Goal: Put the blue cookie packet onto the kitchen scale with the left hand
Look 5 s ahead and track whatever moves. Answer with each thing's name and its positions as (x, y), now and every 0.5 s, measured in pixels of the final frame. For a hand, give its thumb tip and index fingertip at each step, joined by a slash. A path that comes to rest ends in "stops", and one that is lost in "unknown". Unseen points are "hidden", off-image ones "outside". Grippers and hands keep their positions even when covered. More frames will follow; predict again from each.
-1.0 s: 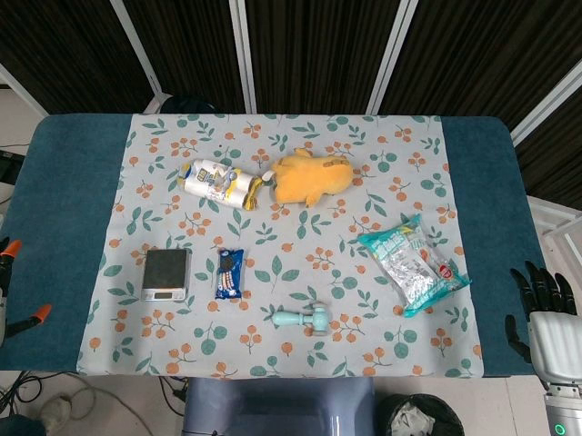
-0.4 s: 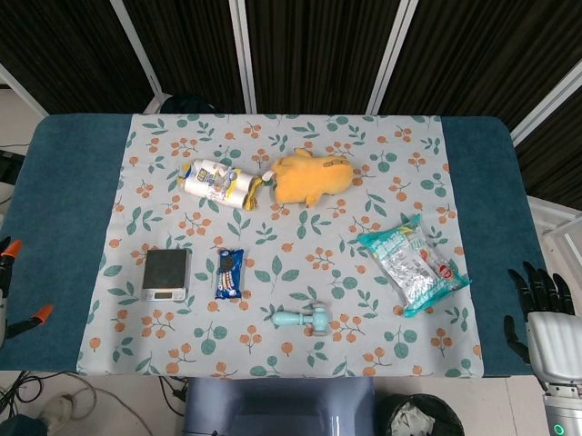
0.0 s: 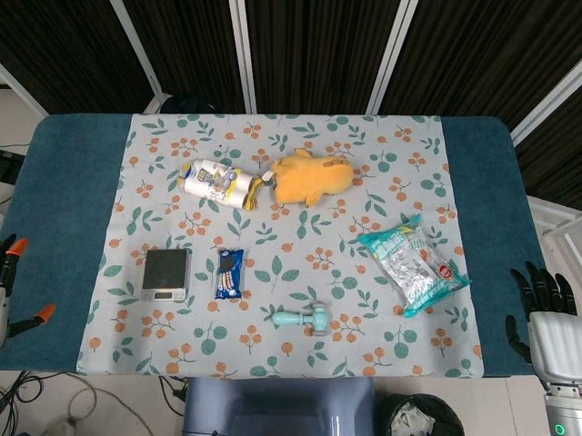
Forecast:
blue cookie packet: (229, 273) (229, 273) (229, 273) (229, 273) (229, 273) (229, 273) (227, 274) (226, 270) (201, 257) (140, 260) (140, 259)
left robot hand: (53, 306)/(25, 240) (103, 286)/(121, 224) (174, 273)/(203, 243) (198, 277)/(228, 251) (215, 281)/(245, 260) (221, 282)/(254, 265) (223, 283)/(255, 270) (221, 280)/(251, 266) (198, 272)/(226, 246) (139, 277)/(156, 241) (142, 276)/(155, 239)
right robot hand: (509, 316)/(512, 270) (511, 316)/(514, 270) (507, 317)/(508, 271) (509, 318)/(511, 273) (509, 319)/(511, 273) (514, 317)/(517, 272) (517, 317)/(520, 272) (517, 317)/(521, 272) (517, 318)/(521, 272) (520, 318)/(524, 272) (523, 317)/(528, 271)

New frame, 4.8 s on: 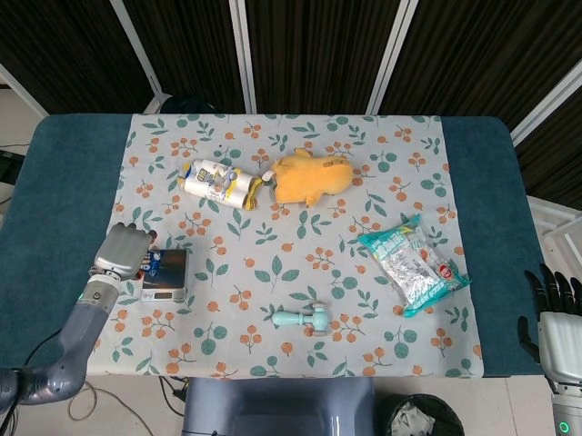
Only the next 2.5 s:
blue cookie packet: (137, 260) (144, 259) (151, 263) (155, 265) stops
left robot hand: (139, 276)/(153, 239) (146, 275)/(157, 239) (156, 279)/(166, 243) (155, 282)/(168, 241) (153, 273)/(171, 218) (154, 265)/(168, 207)

